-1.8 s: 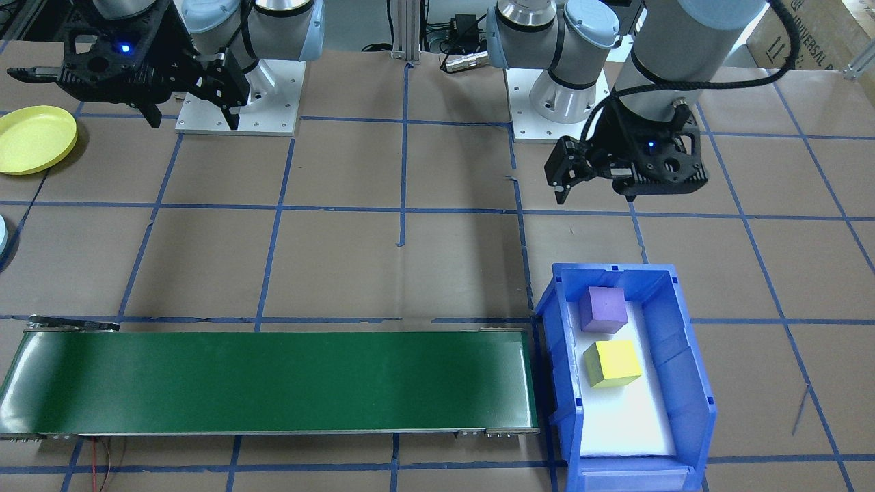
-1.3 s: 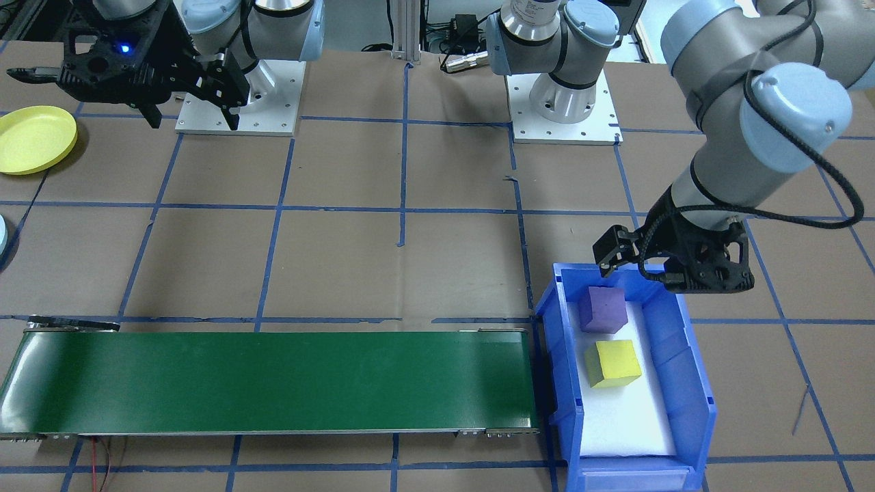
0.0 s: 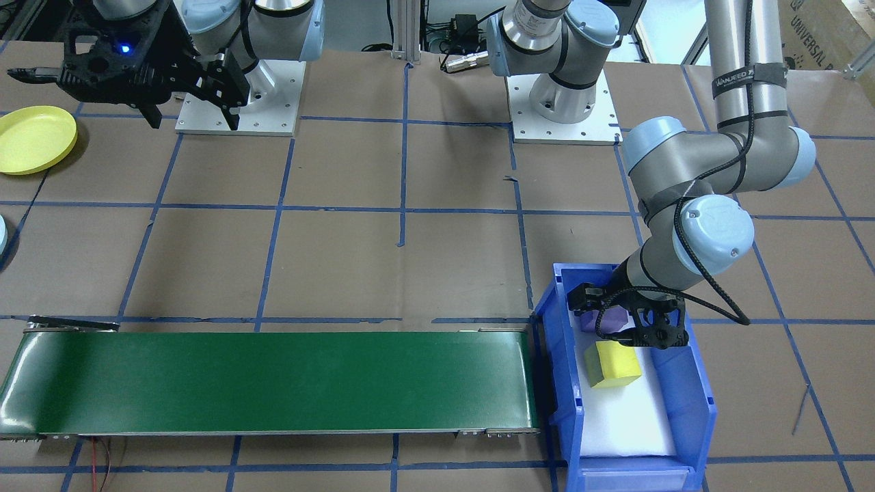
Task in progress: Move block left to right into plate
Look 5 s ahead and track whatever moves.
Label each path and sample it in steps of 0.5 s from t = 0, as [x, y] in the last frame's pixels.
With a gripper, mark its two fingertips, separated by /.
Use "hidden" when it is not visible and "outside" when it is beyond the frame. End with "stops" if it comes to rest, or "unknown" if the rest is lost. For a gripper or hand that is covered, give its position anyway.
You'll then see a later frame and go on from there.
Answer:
purple block: [603, 309] [623, 305] [640, 302] [563, 308] [503, 331] [469, 353] [449, 365] [428, 370] [406, 370] [385, 370] [362, 370]
robot's left gripper: [620, 313]/[583, 314] [601, 314]/[598, 313] [645, 298]/[635, 297] [574, 287]/[563, 285] [506, 329]/[495, 327] [501, 353]/[443, 343] [508, 356]/[448, 346] [585, 348]/[518, 341] [674, 366]/[609, 360] [661, 385]/[600, 378] [655, 381]/[597, 376]
robot's right gripper: [233, 125]/[160, 124] [233, 125]/[161, 124] [233, 125]/[161, 124] [233, 125]/[161, 124] [233, 125]/[161, 124] [233, 125]/[161, 124] [233, 125]/[161, 124] [233, 125]/[161, 124] [231, 128]/[158, 127] [205, 140]/[133, 137] [117, 174]/[45, 174]

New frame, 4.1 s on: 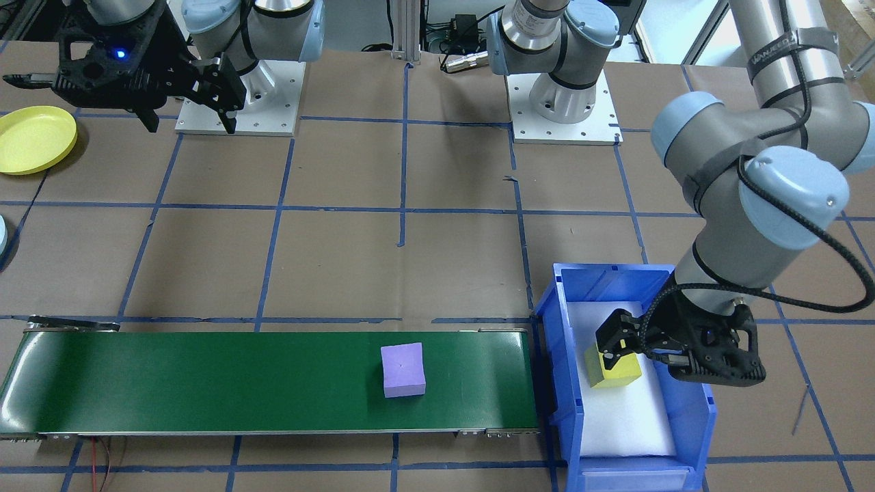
purple block: [403, 370] [381, 370] [359, 371] [336, 371] [313, 372] [290, 372] [266, 372] [242, 372] [218, 372] [195, 372] [172, 372]
yellow block: [612, 364] [612, 364] [612, 364] [612, 364] [613, 364] [625, 366] [599, 341] [549, 343] [489, 367] [466, 384] [443, 384]
robot's left gripper: [673, 371]/[609, 365] [659, 385]/[599, 378] [655, 380]/[598, 375] [649, 371]/[595, 370] [627, 366]/[597, 367] [624, 365]/[613, 365] [630, 344]/[616, 344] [531, 336]/[518, 336] [519, 363]/[461, 361] [521, 369]/[461, 367] [568, 297]/[501, 297]
robot's right gripper: [230, 129]/[158, 128] [195, 143]/[123, 141] [99, 179]/[28, 180] [8, 248]/outside [23, 307]/outside [36, 329]/outside [56, 333]/[4, 355] [64, 337]/[18, 353] [76, 339]/[32, 352] [85, 345]/[45, 357] [91, 349]/[52, 360]

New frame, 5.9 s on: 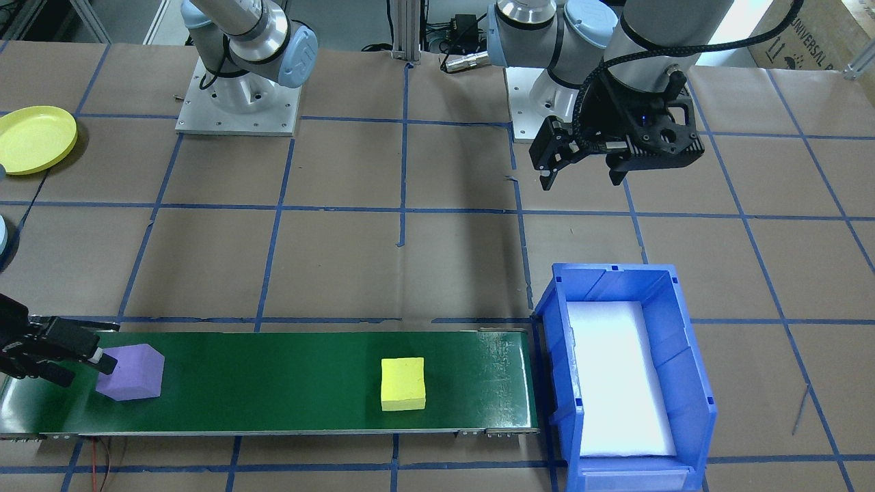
purple block: [130, 372] [102, 370] [75, 368] [60, 368] hidden hidden hidden hidden hidden hidden hidden
yellow block: [402, 384] [379, 384] [356, 384] [334, 384] [312, 384] [290, 384] [267, 384] [244, 384] [222, 384] [200, 384] [178, 384]
robot's right gripper: [115, 370]/[76, 382] [121, 374]/[84, 383] [99, 375]/[82, 378] [38, 355]/[19, 358] outside outside outside outside outside [69, 364]/[16, 377] [95, 382]/[48, 393]

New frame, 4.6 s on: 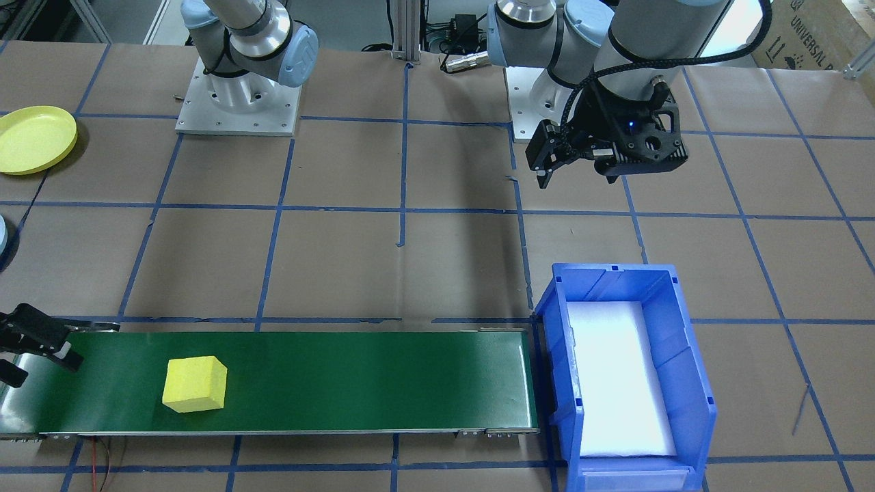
yellow block: [194, 384] [172, 384] [150, 384] [125, 384] [87, 356] [42, 311] [2, 265] [10, 214] [18, 163] [25, 140] [31, 137]
robot's right gripper: [78, 369]/[27, 383] [105, 382]/[57, 393] [125, 383]/[77, 394] [139, 385]/[92, 394] [129, 390]/[108, 393] [80, 372]/[60, 373] [4, 251]/outside outside [25, 120]/outside [16, 127]/outside outside

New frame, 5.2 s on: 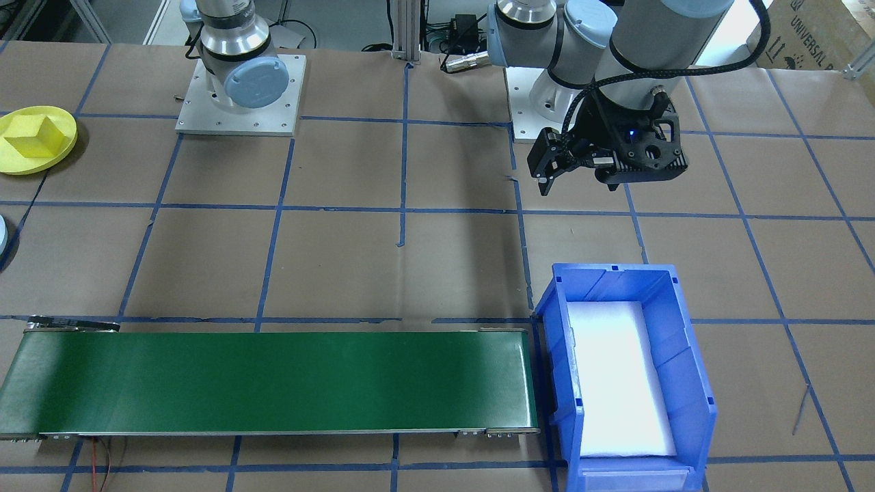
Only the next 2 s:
robot's right gripper: outside outside [130, 155]/[51, 153] [195, 153]/[118, 152] [230, 167]/[158, 163]

